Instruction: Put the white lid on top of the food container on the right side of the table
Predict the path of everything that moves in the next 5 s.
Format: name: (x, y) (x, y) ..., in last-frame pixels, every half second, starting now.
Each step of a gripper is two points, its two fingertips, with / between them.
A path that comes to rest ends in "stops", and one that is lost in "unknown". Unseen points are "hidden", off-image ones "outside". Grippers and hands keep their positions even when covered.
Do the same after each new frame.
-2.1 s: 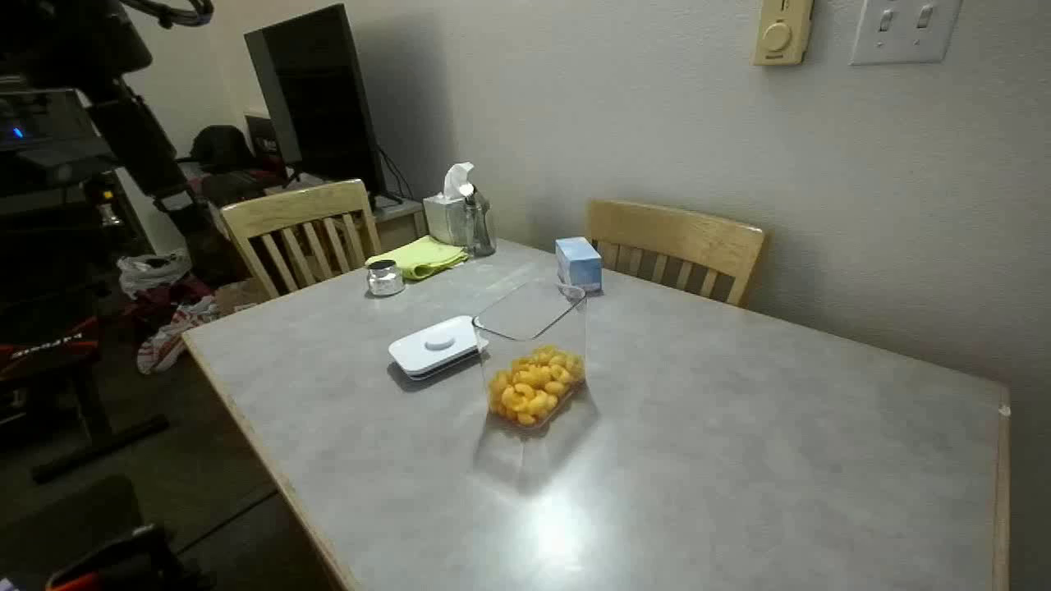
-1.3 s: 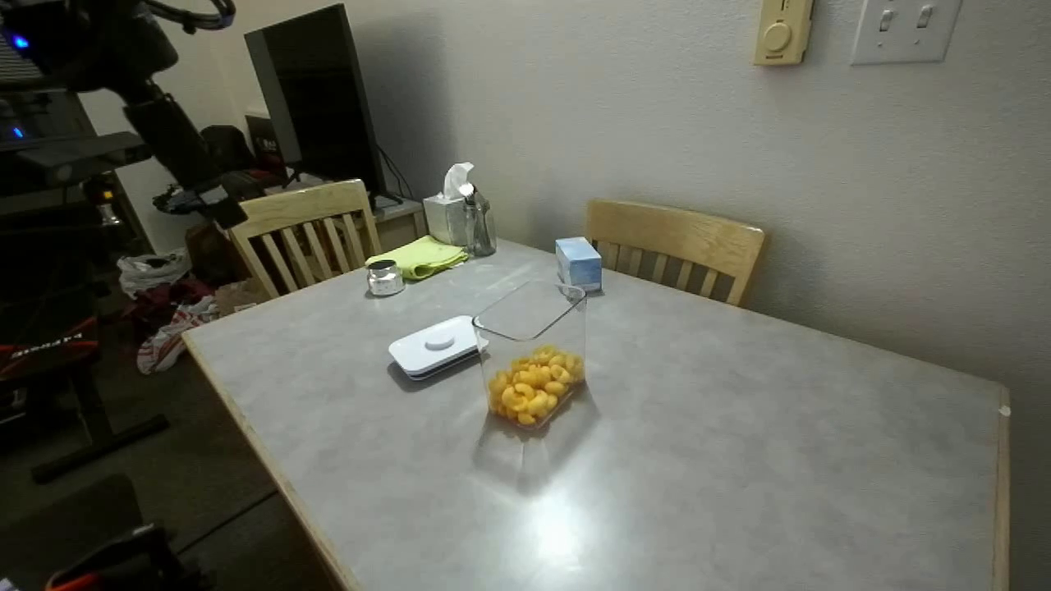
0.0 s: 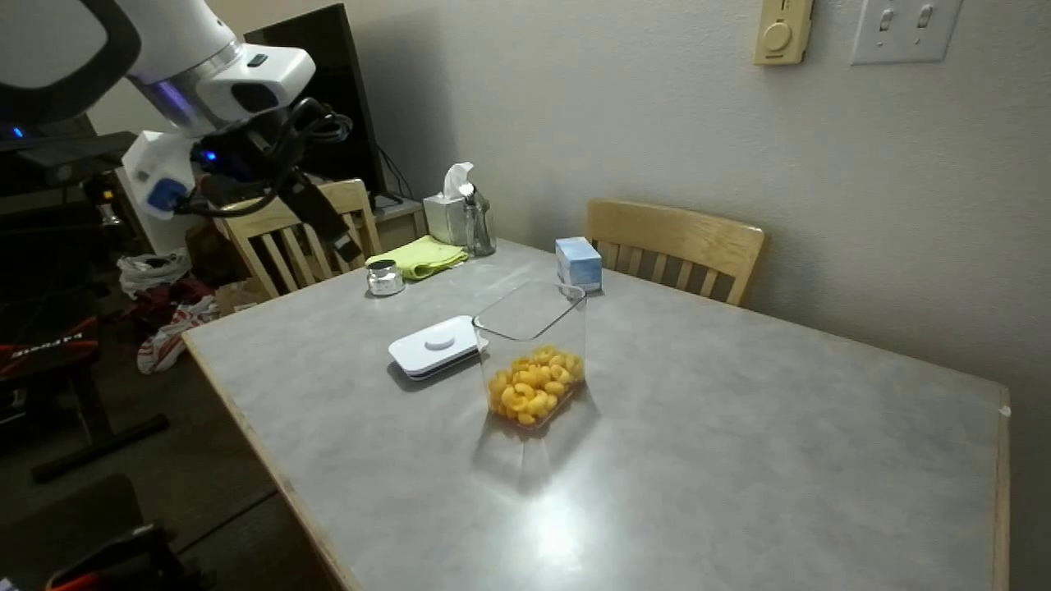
gripper: (353, 251)/(324, 226) (386, 255)/(358, 229) (397, 246)/(369, 219) (395, 245)/(365, 217) (399, 263)/(366, 238) (429, 269)/(391, 249) (442, 295)/(410, 273) (435, 321)/(408, 297) (446, 332)/(422, 311) (457, 339)/(435, 320) (452, 349)/(436, 332)

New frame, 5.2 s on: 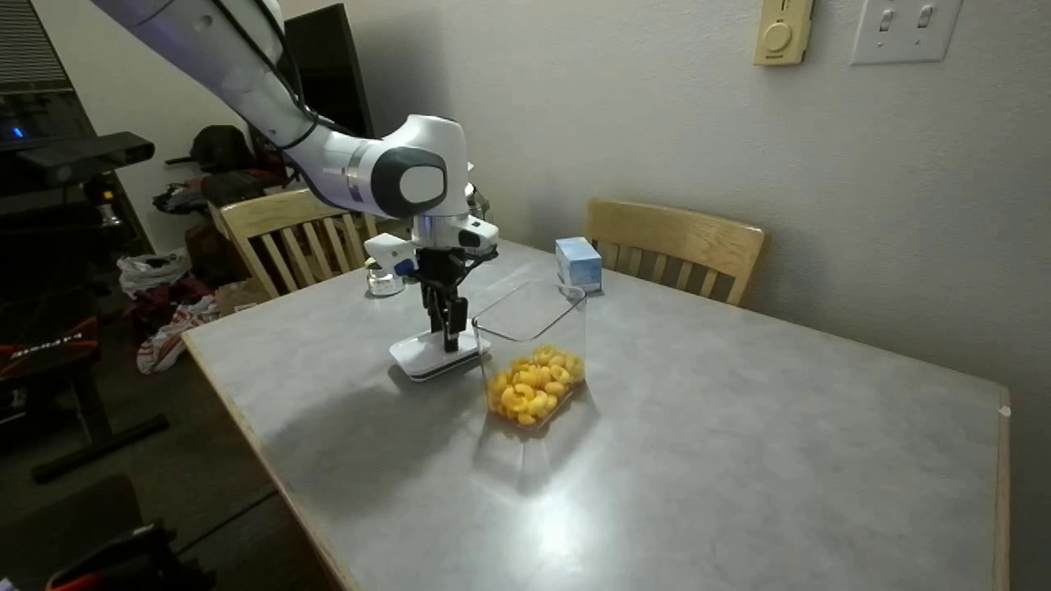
white lid: (440, 350) (436, 331) (431, 313) (435, 293) (455, 272) (475, 251) (511, 253) (541, 274) (539, 290) (523, 298) (510, 305)
gripper: (451, 348)/(438, 334) (451, 346)/(439, 335) (445, 327)/(428, 317) (441, 282)/(419, 274) (434, 245)/(409, 239) (478, 232)/(450, 226) (538, 243)/(507, 237) (562, 274)/(534, 266) (561, 285)/(534, 276) (547, 291)/(520, 283) (526, 302)/(499, 292)

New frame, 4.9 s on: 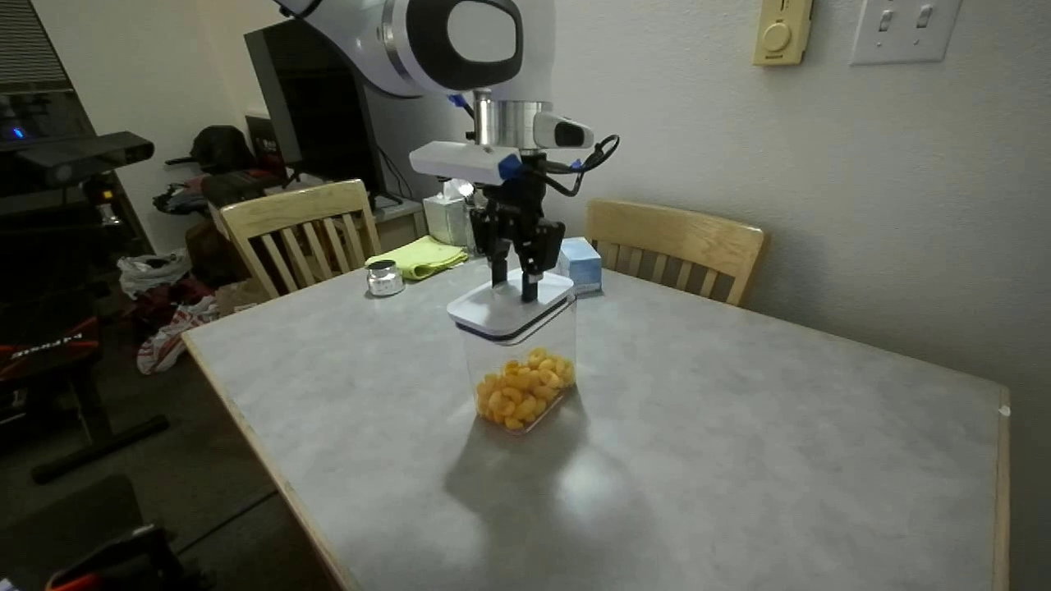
gripper: (529, 299)/(502, 289) (523, 308)/(496, 297) (526, 299)/(499, 289) (530, 297)/(503, 288) (532, 309)/(505, 299) (537, 307)/(502, 295) (547, 287)/(501, 273) (531, 294)/(510, 287) (518, 298)/(518, 298) stops

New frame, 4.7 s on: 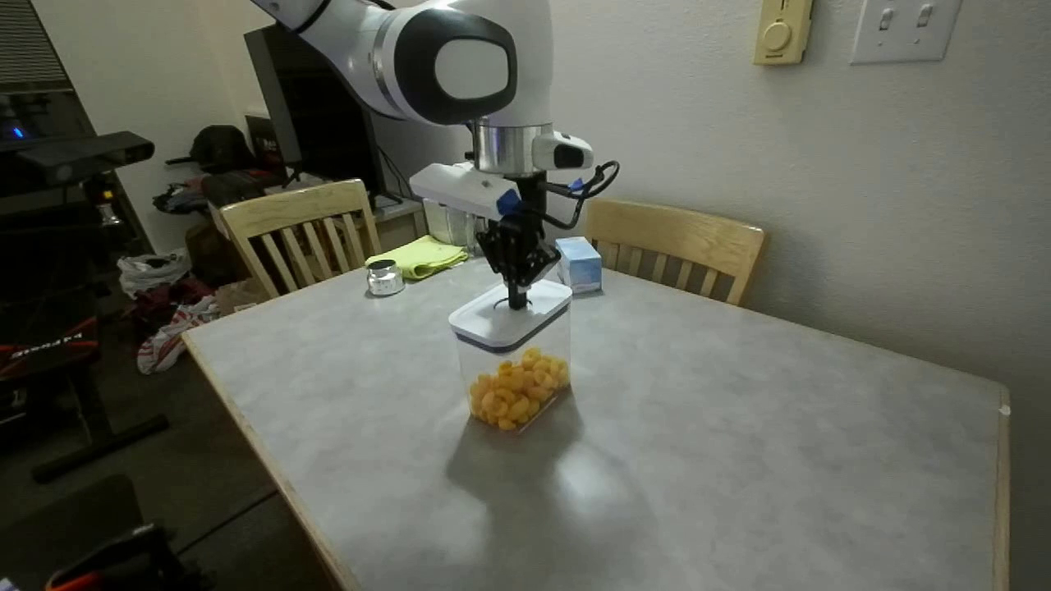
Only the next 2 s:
gripper: (519, 307)/(518, 307) (514, 289)/(514, 289) (513, 264)/(502, 260) (517, 257)/(478, 245) (513, 248)/(463, 234)

